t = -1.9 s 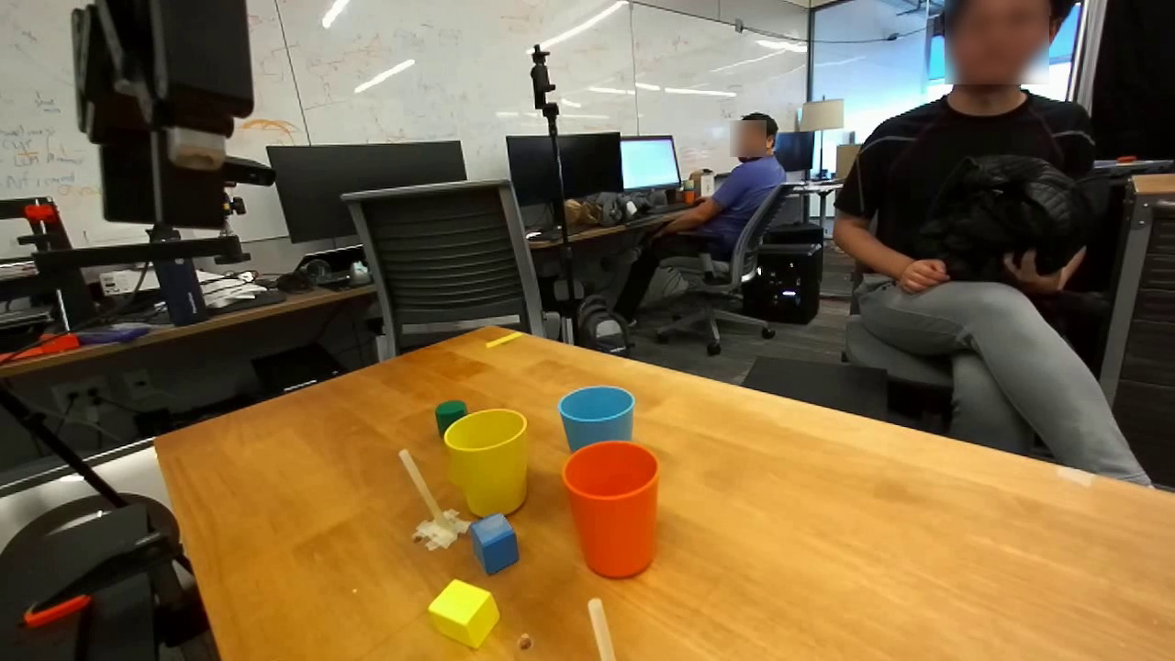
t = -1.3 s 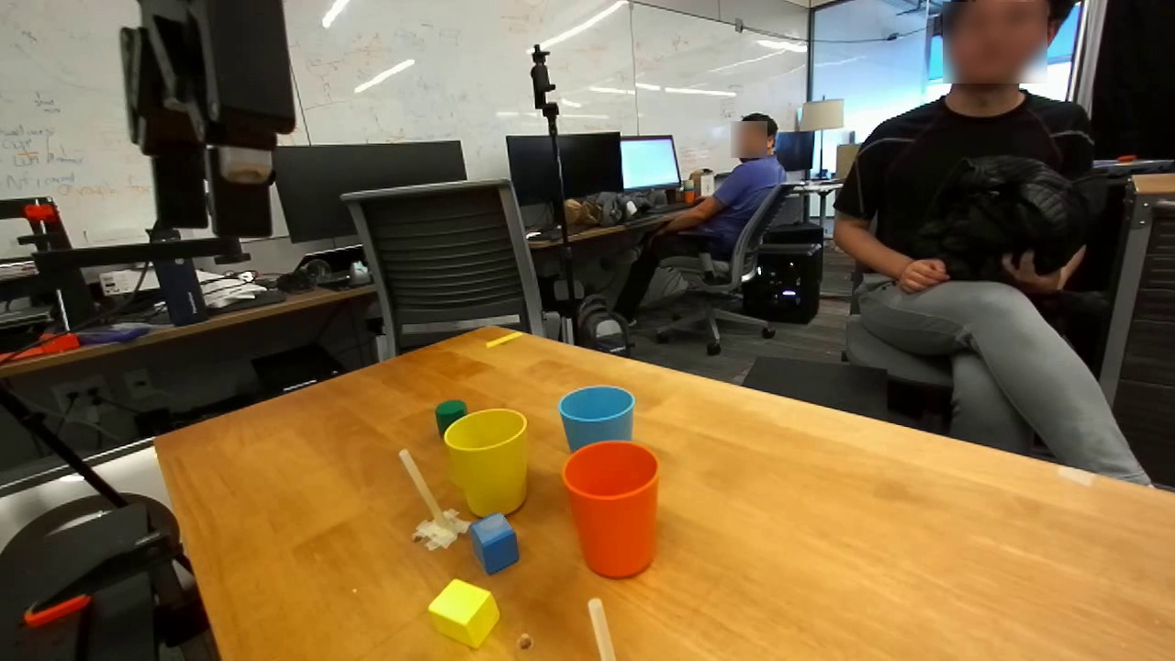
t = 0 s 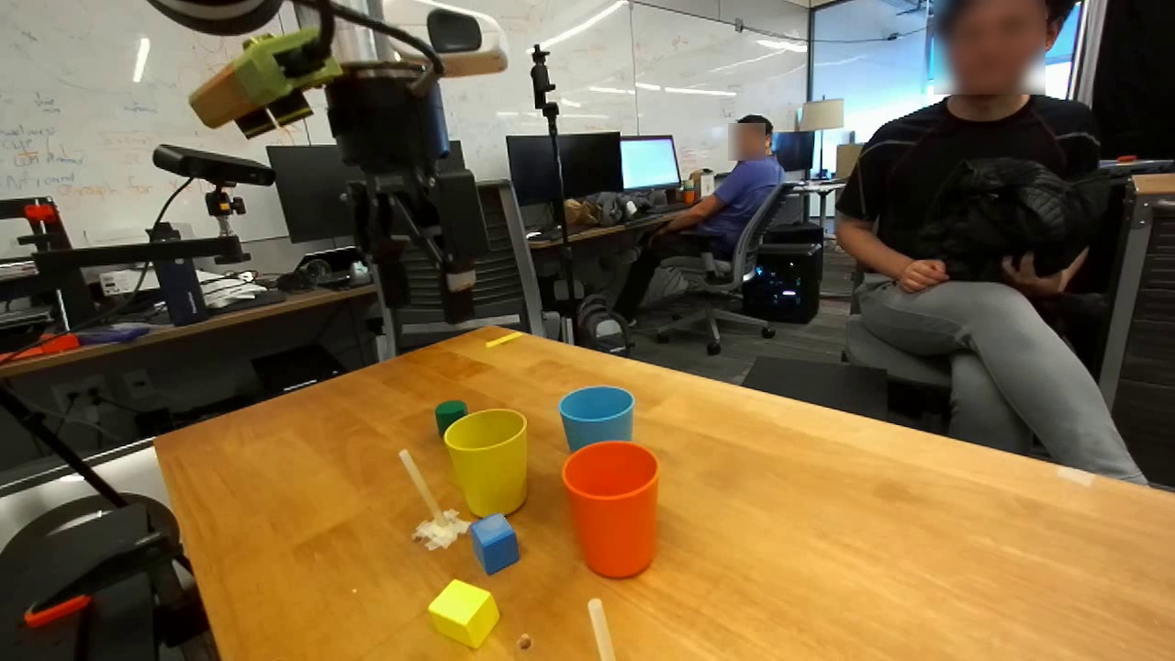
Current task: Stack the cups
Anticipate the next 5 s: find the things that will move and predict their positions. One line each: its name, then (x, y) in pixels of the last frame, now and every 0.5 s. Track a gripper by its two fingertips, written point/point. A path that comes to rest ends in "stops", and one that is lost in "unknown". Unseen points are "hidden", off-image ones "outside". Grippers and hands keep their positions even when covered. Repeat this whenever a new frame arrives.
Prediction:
yellow cup: (488, 461) (488, 461) (488, 461) (488, 461) (488, 459) (488, 456) (485, 451) (491, 430) (530, 360) (572, 326) (586, 338)
gripper: (460, 320)/(402, 307) (469, 374)/(414, 354) (478, 393)/(426, 373) (488, 408)/(439, 388) (491, 433)/(445, 412) (477, 444)/(458, 436) (468, 433)/(466, 432) (468, 422)/(466, 421) (512, 349)/(510, 348) (558, 307)/(556, 306) (576, 341)/(574, 340)

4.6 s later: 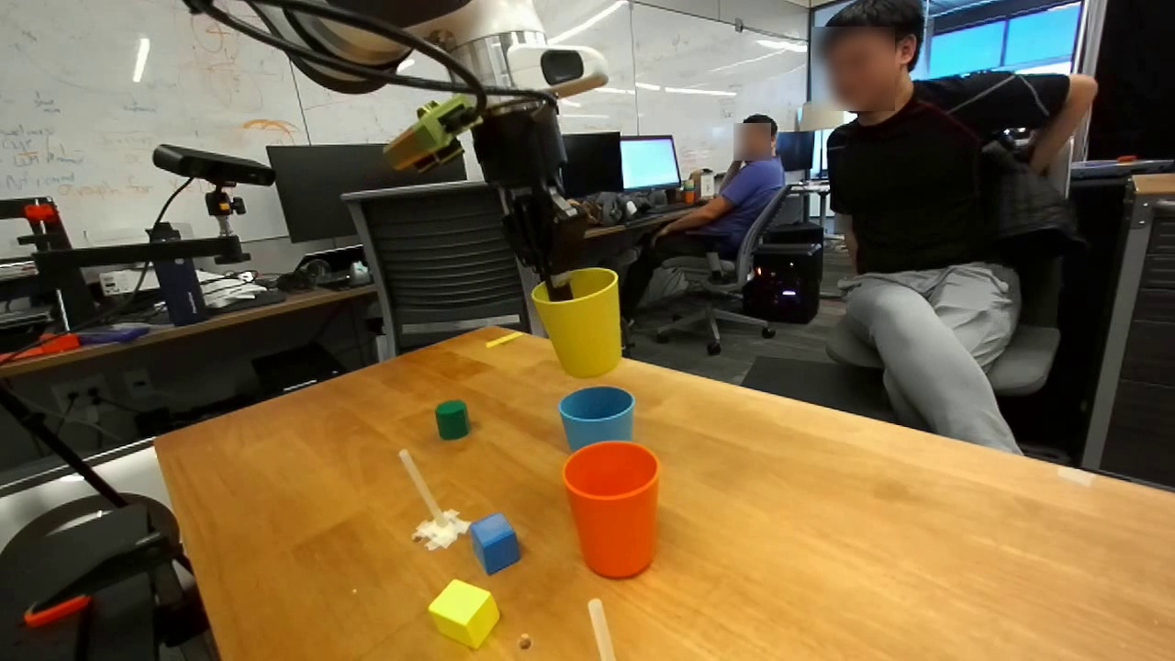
yellow cup: (580, 321) (587, 342) (594, 363) (595, 389) (599, 413) (599, 413) (600, 413) (607, 416) (605, 413) (612, 359) (616, 311)
blue cup: (599, 430) (599, 430) (600, 430) (600, 431) (600, 432) (600, 432) (601, 432) (607, 436) (607, 432) (614, 380) (618, 333)
gripper: (564, 310)/(562, 309) (578, 347)/(576, 346) (581, 353)/(579, 352) (580, 377)/(576, 375) (594, 384)/(566, 369) (602, 390)/(562, 367) (601, 418)/(570, 398) (592, 419)/(584, 414) (589, 420)/(586, 418) (607, 393)/(603, 391) (602, 304)/(598, 303)

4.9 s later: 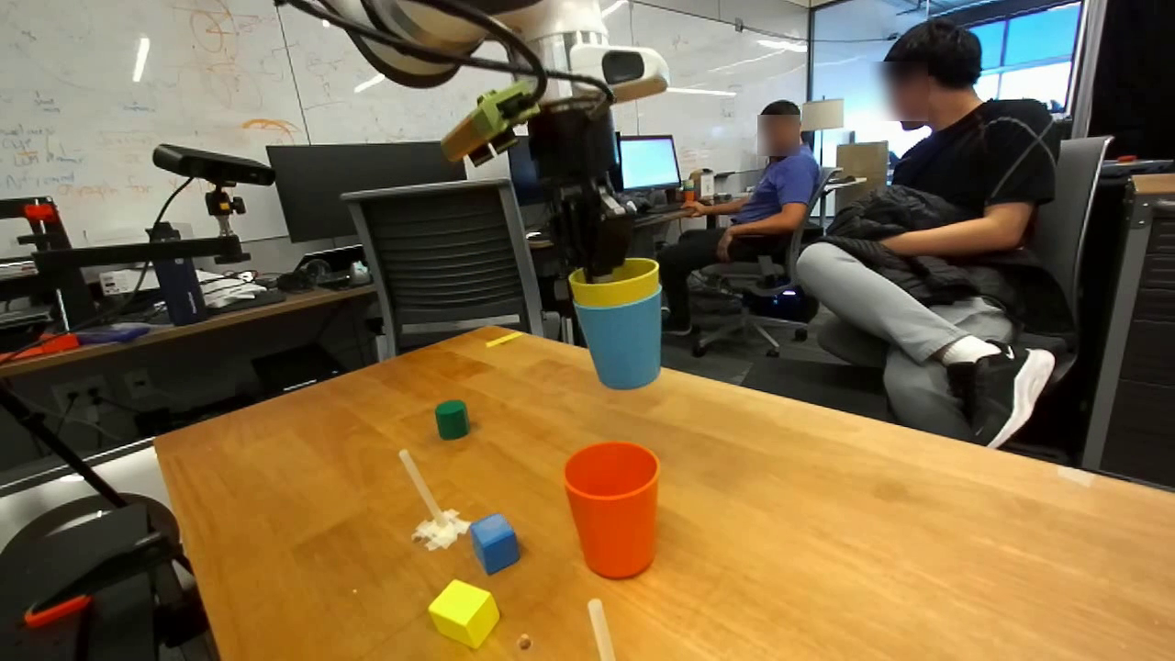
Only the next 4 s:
yellow cup: (619, 312) (597, 304) (594, 323) (597, 355) (598, 387) (604, 424) (610, 463) stops
blue cup: (621, 334) (600, 329) (596, 347) (599, 379) (600, 411) (606, 448) (611, 487) stops
gripper: (604, 315)/(600, 315) (579, 288)/(576, 288) (581, 320)/(578, 319) (574, 356)/(571, 354) (580, 379)/(576, 376) (587, 410)/(583, 408) (603, 431)/(577, 411) (622, 394)/(574, 364) (584, 272)/(524, 260)

